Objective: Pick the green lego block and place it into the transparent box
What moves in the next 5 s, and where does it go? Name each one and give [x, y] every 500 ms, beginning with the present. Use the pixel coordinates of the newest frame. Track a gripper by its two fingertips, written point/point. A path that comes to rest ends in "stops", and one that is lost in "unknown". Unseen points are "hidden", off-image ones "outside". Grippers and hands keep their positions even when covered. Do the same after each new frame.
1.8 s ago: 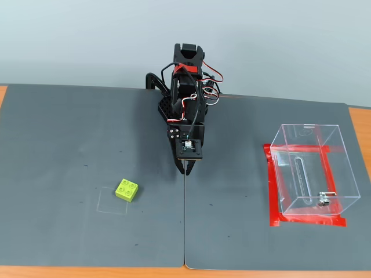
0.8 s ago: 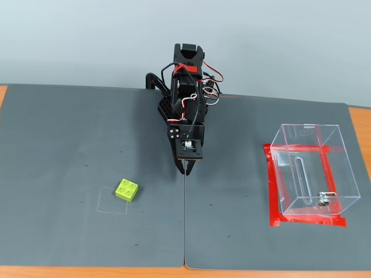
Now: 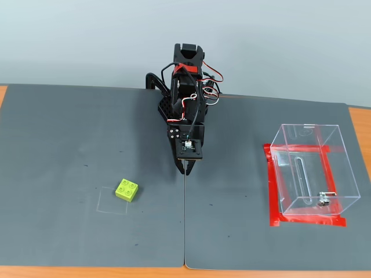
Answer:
gripper: [183, 175]/[183, 175] [183, 175]/[183, 175] [183, 175]/[183, 175] [171, 173]/[171, 173] [148, 164]/[148, 164] [129, 147]/[129, 146] [124, 154]/[112, 146] [130, 178]/[109, 168] [136, 189]/[108, 180] [135, 191]/[107, 185] [134, 195]/[107, 189]

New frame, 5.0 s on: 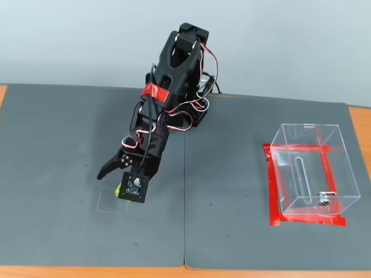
green lego block: [127, 190] [127, 190] [127, 190] [127, 190] [133, 191] [147, 193] [161, 195] [249, 168] [305, 147] [322, 147] [323, 148]
gripper: [134, 195]/[107, 189] [133, 194]/[106, 188] [133, 195]/[106, 190] [132, 196]/[116, 193] [132, 196]/[122, 194] [133, 198]/[122, 196] [164, 201]/[152, 200] [261, 173]/[252, 177] [314, 142]/[312, 148] [326, 149]/[326, 156] [326, 148]/[327, 155]

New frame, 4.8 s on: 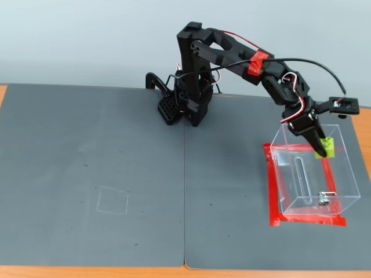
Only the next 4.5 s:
green lego block: [323, 148] [322, 164] [318, 203] stops
gripper: [327, 147]/[327, 155] [327, 148]/[327, 157] [325, 150]/[325, 163] [290, 154]/[289, 155] [234, 158]/[234, 158] [202, 167]/[202, 167] [190, 178]/[190, 178] [184, 177]/[184, 177] stops

